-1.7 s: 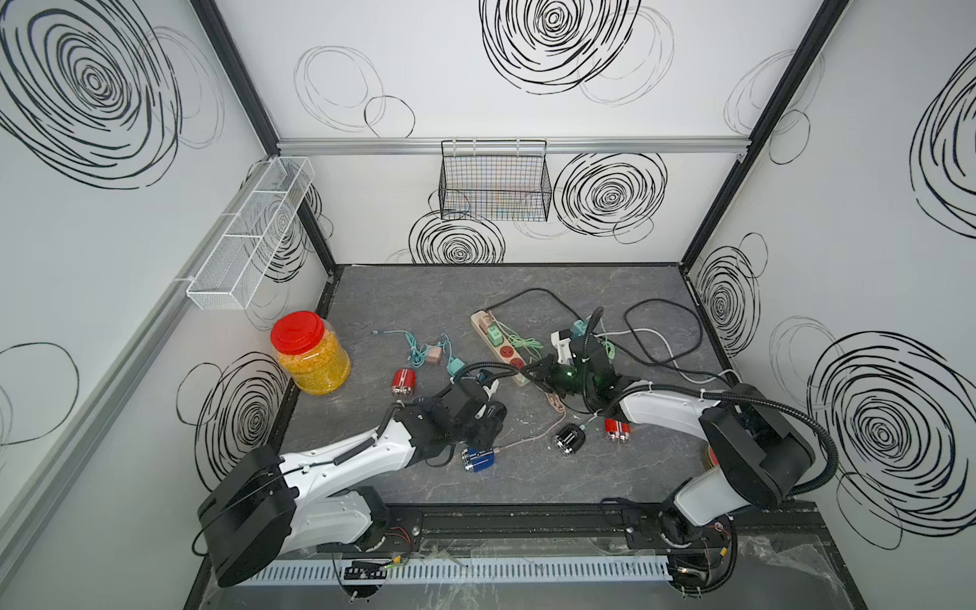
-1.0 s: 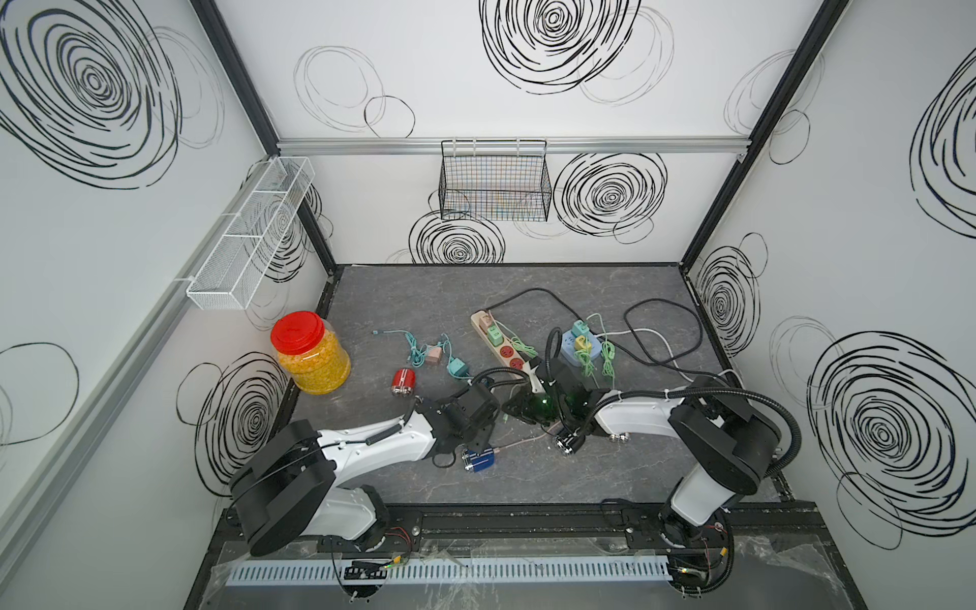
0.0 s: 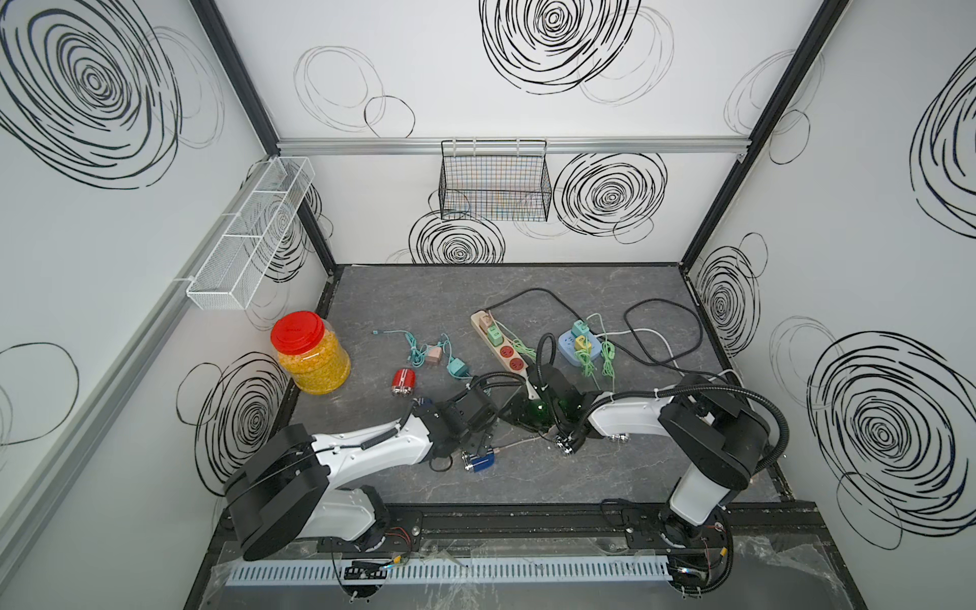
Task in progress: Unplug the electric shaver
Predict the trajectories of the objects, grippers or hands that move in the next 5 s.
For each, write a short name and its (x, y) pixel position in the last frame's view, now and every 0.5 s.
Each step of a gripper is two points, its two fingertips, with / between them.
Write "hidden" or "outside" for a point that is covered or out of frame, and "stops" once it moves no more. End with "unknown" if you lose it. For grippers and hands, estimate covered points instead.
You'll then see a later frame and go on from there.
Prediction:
robot's left gripper: (451, 418)/(485, 433) (451, 399)/(489, 410) (441, 351)/(477, 350) (437, 338)/(468, 333) (448, 333)/(478, 329) (455, 313)/(484, 308) (455, 317)/(483, 313) stops
robot's right gripper: (499, 416)/(507, 420) (518, 389)/(529, 392) (520, 334)/(530, 336) (488, 333)/(497, 333) (493, 355)/(503, 354) (498, 345)/(509, 344) (492, 337)/(504, 336) (488, 334)/(502, 332) stops

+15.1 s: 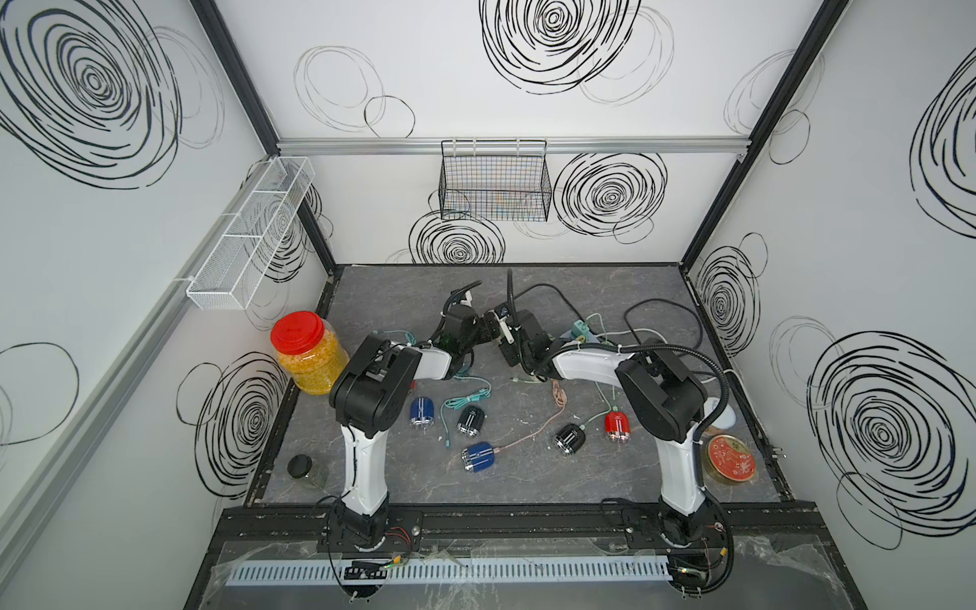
beige power strip with red sockets: (518, 343) (522, 343) (522, 343) (522, 343) (522, 343) (522, 343) (523, 329) (518, 311) (505, 317) (487, 330) (495, 338)
green shaver plug: hidden (509, 328) hidden hidden (509, 328) hidden hidden (517, 294) (501, 300) hidden (487, 325)
robot's left gripper: (478, 329)/(500, 324) (480, 330)/(501, 324) (480, 331)/(501, 325) (480, 330)/(502, 324) (481, 331)/(502, 325) (485, 330)/(506, 324) (489, 333)/(510, 328) (491, 350)/(512, 347) (461, 372)/(489, 366) (458, 374)/(487, 368) (448, 371)/(477, 362)
robot's right gripper: (506, 339)/(514, 334) (508, 337)/(515, 333) (506, 339)/(514, 334) (507, 337)/(515, 333) (506, 338)/(514, 333) (512, 335)/(520, 331) (515, 335)/(522, 331) (505, 298)/(513, 294) (498, 308)/(506, 305) (476, 319)/(484, 316) (490, 331)/(498, 328)

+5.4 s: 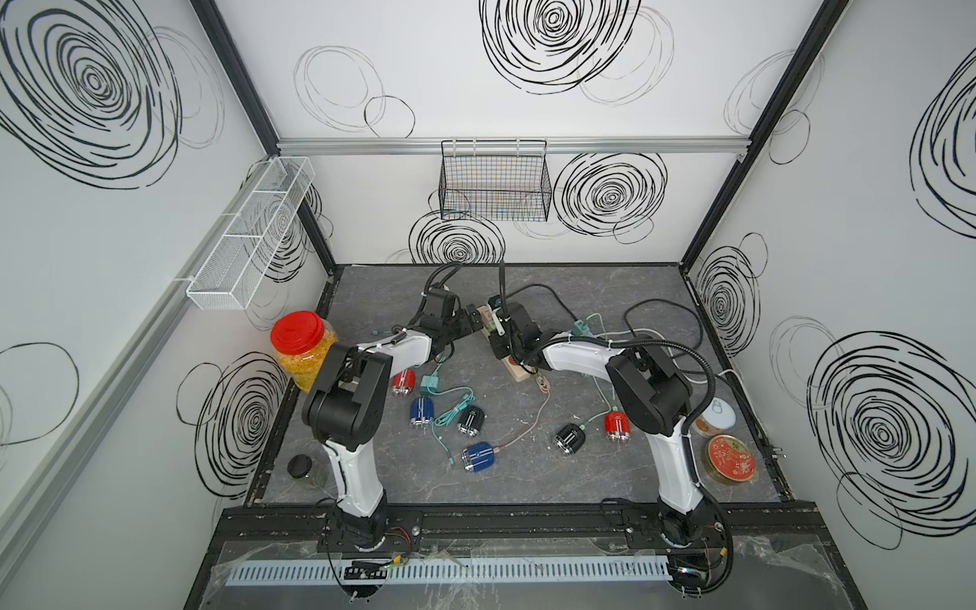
robot's left gripper: (452, 328)/(479, 315) (452, 317)/(477, 305) (460, 319)/(482, 313) (475, 316)/(479, 315) (477, 315)/(477, 315) (478, 318)/(480, 317) (478, 308)/(479, 307) (482, 314)/(483, 314) stops

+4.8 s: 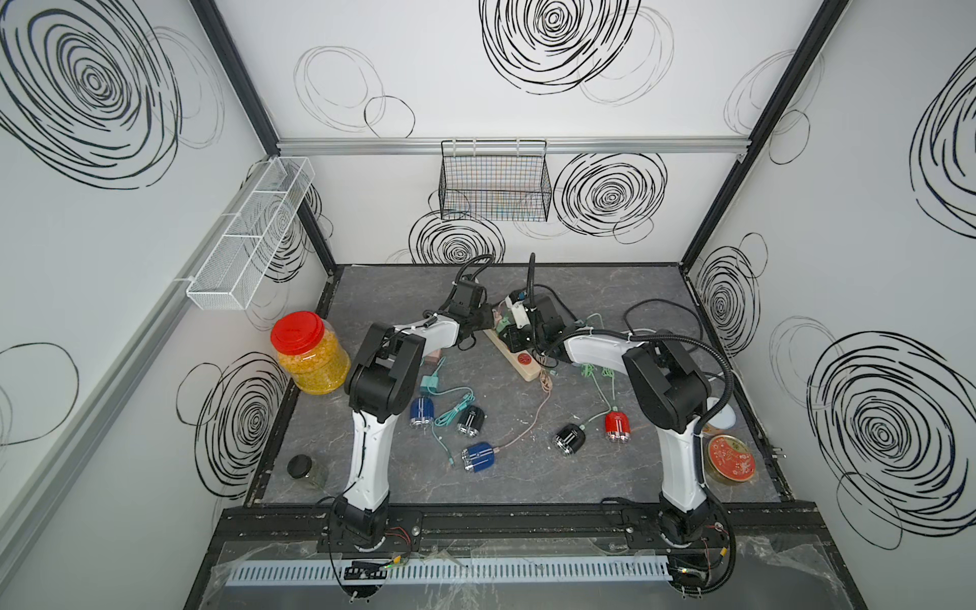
robot's left gripper: (486, 318)/(487, 318) (483, 319)/(483, 319) (471, 340)/(484, 338) (464, 368)/(489, 361) (477, 362)/(502, 353) (477, 365)/(503, 358) (486, 361)/(506, 352) (491, 363)/(499, 358) (488, 364)/(499, 357) (474, 373)/(495, 363) (459, 364)/(481, 354)

